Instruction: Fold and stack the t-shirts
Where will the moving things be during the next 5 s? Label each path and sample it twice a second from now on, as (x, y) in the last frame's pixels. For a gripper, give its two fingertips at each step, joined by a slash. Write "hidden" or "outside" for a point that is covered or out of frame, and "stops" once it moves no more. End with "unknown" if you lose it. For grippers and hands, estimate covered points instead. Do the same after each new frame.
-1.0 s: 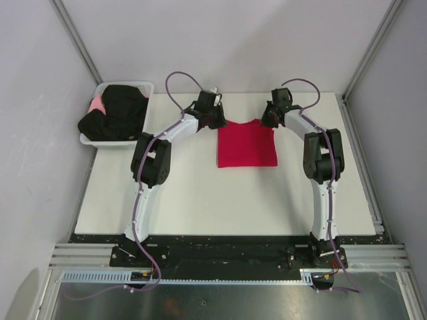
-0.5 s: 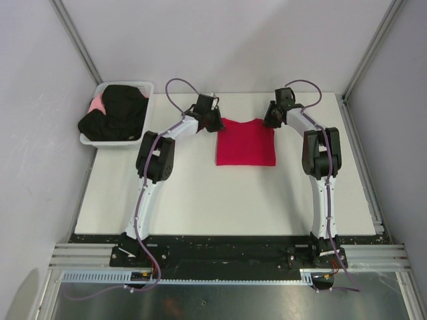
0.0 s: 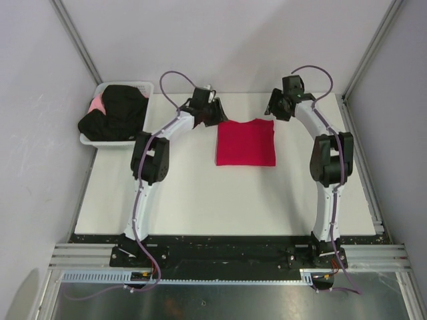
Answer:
folded red t-shirt: (246, 143) (246, 143) (247, 144) (264, 152) (299, 176) (306, 185) (306, 185) (313, 184) (327, 183) (328, 179) (328, 179)
robot's left gripper: (219, 123)/(227, 120) (208, 133)/(217, 130) (201, 152)/(210, 149) (198, 159)/(207, 157) (196, 166)/(205, 164) (196, 167)/(204, 165) (194, 167)/(203, 164) (191, 168)/(200, 165) (191, 168)/(200, 165) (191, 165)/(200, 163) (184, 167)/(203, 163)
robot's right gripper: (267, 114)/(277, 118) (268, 145)/(280, 149) (269, 149)/(272, 150) (289, 163)/(289, 163) (324, 193)/(324, 193) (321, 197)/(328, 210) (265, 184)/(278, 190) (271, 172)/(283, 178) (293, 163)/(301, 172) (294, 153)/(302, 163) (270, 145)/(287, 156)

